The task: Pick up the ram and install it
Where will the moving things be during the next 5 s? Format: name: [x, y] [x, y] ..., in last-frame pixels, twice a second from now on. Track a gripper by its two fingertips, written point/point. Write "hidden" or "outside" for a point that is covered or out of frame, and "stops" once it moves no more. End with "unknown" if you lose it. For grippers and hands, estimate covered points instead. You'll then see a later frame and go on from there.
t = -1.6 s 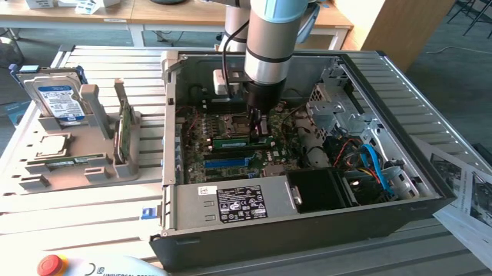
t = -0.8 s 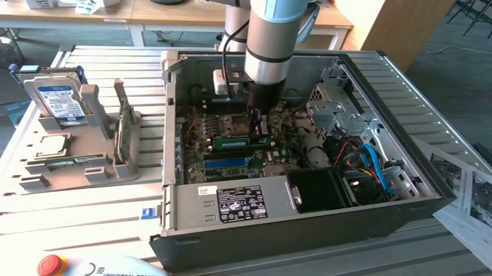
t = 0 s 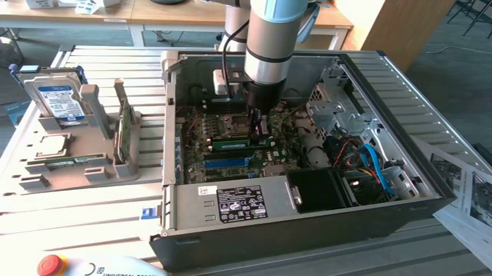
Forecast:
gripper: [251, 139]/[252, 144] [251, 138]/[252, 143] [251, 136]/[253, 141] [252, 131]/[253, 137] [253, 126]/[255, 131] [254, 121]/[256, 127] [255, 117]/[257, 122] [256, 111]/[258, 117] [257, 107]/[259, 112] stops

